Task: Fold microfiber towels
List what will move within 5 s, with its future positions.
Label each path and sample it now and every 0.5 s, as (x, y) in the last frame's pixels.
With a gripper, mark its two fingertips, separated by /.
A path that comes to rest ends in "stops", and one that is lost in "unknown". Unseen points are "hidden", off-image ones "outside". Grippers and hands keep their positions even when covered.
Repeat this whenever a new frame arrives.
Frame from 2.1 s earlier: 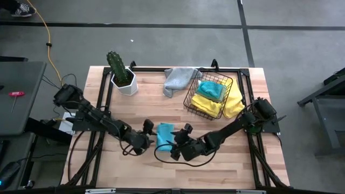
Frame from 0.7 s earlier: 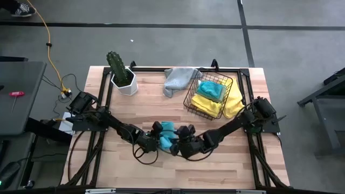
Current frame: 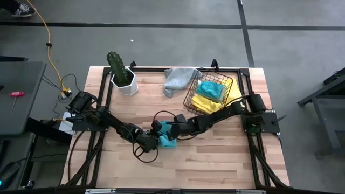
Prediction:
folded teal towel: (168, 135) (168, 135) (170, 135) (177, 132) (191, 120) (197, 112) (200, 108) (204, 105) (203, 104) (203, 102) (203, 100)
robot's left gripper: (161, 136)/(161, 136) (161, 136)/(161, 136) (163, 134)/(161, 138) (149, 139)/(146, 147) (144, 127)/(144, 136) stops
robot's right gripper: (170, 133)/(176, 130) (168, 136)/(173, 134) (171, 134)/(171, 134) (177, 131)/(177, 131) (196, 115)/(196, 115) (196, 109)/(196, 109) (199, 104)/(199, 104) (205, 99)/(205, 99) (203, 101)/(203, 101) (201, 100)/(201, 100) (199, 99)/(200, 98)

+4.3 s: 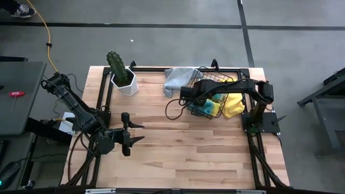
gray microfiber towel: (180, 80) (180, 80) (180, 80) (180, 80) (180, 80) (180, 80) (180, 80) (180, 80) (180, 81) (168, 94) (158, 117)
robot's left gripper: (145, 127)/(145, 136) (145, 127)/(145, 136) (145, 127)/(145, 136) (145, 127)/(145, 136) (146, 125)/(146, 134) (161, 101)/(163, 108) (165, 86)/(169, 90) (161, 84)/(166, 88) (162, 86)/(164, 88) (154, 104)/(154, 104) (148, 137)/(148, 137)
robot's right gripper: (198, 102)/(198, 102) (202, 101)/(202, 101) (202, 97)/(206, 92) (195, 90)/(201, 84) (176, 115)/(179, 107) (176, 122)/(178, 113) (176, 122)/(178, 113) (176, 122)/(178, 113) (176, 120)/(178, 112) (176, 121)/(178, 112) (175, 117)/(178, 109)

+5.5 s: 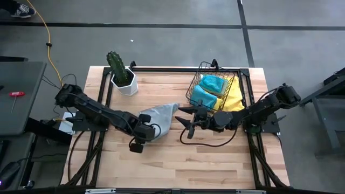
gray microfiber towel: (156, 122) (156, 122) (156, 122) (156, 124) (156, 128) (156, 142) (154, 141) (154, 140) (153, 139) (153, 134) (152, 130)
robot's left gripper: (148, 134)/(147, 139) (138, 143)/(134, 150) (141, 148)/(142, 154) (143, 147)/(145, 154) (150, 156)/(150, 156) (152, 133)/(152, 134) (146, 126)/(146, 126) (145, 126)/(145, 126) (146, 126)/(146, 126) (146, 126)/(146, 126) (140, 122)/(140, 122)
robot's right gripper: (175, 116)/(178, 109) (175, 116)/(178, 109) (175, 116)/(178, 109) (175, 116)/(178, 109) (175, 117)/(178, 109) (174, 129)/(175, 121) (166, 146)/(166, 138) (158, 164)/(156, 156) (158, 166)/(157, 159) (160, 164)/(160, 164) (167, 146)/(167, 146)

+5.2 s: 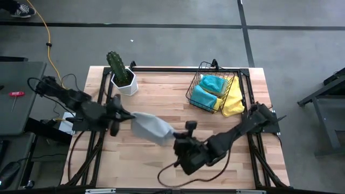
gray microfiber towel: (151, 128) (151, 109) (155, 110) (160, 124) (162, 134) (162, 141) (164, 144) (164, 144) (164, 144) (164, 144) (165, 141)
robot's left gripper: (136, 117)/(136, 117) (127, 99)/(127, 99) (134, 106)/(134, 106) (135, 135)/(135, 135) (131, 153)/(131, 153) (132, 164)/(132, 164) (132, 168)/(132, 171) (139, 168)/(136, 173) (142, 168)/(139, 172) (140, 169)/(140, 169) (140, 162)/(140, 162)
robot's right gripper: (173, 133)/(173, 133) (181, 107)/(181, 107) (181, 108)/(181, 108) (179, 141)/(179, 141) (181, 155)/(181, 155) (183, 161)/(183, 161) (184, 162)/(184, 162) stops

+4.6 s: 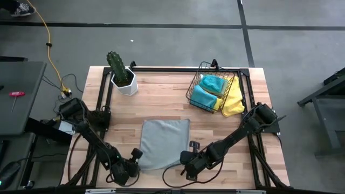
gray microfiber towel: (164, 144) (165, 140) (167, 136) (167, 134) (168, 131) stops
robot's left gripper: (140, 170)/(140, 170) (141, 159)/(141, 159) (145, 133)/(145, 133) (147, 122)/(147, 122) (149, 117)/(149, 117) (149, 114)/(149, 114) (147, 111)/(148, 114) (146, 128)/(145, 134) (147, 134)/(145, 140) stops
robot's right gripper: (184, 162)/(184, 162) (187, 159)/(187, 159) (186, 142)/(186, 142) (188, 130)/(188, 130) (191, 125)/(191, 125) (190, 123)/(190, 123) (188, 120)/(192, 117) (189, 137)/(193, 131) (188, 143)/(192, 137) (186, 146)/(188, 139) (187, 145)/(187, 138)

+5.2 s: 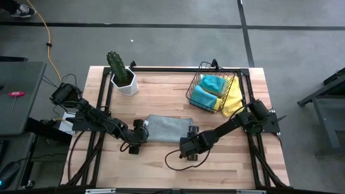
gray microfiber towel: (168, 129) (167, 135) (167, 142) (166, 143) (166, 142) (165, 142) (164, 145) (164, 151) (165, 151) (165, 148) (163, 144)
robot's left gripper: (147, 135)/(146, 141) (145, 138)/(144, 142) (136, 151)/(136, 151) (139, 147)/(139, 147) (145, 150)/(143, 155) (143, 149)/(143, 152) (139, 151)/(139, 152) (137, 158)/(137, 158) (140, 156)/(139, 157) (141, 146)/(141, 146) (142, 143)/(142, 143)
robot's right gripper: (188, 148)/(188, 140) (190, 145)/(190, 144) (187, 153)/(187, 153) (185, 150)/(185, 150) (184, 150)/(184, 150) (184, 151)/(184, 151) (186, 156)/(186, 156) (184, 169)/(184, 169) (186, 170)/(186, 170) (185, 162)/(185, 162) (184, 148)/(184, 148)

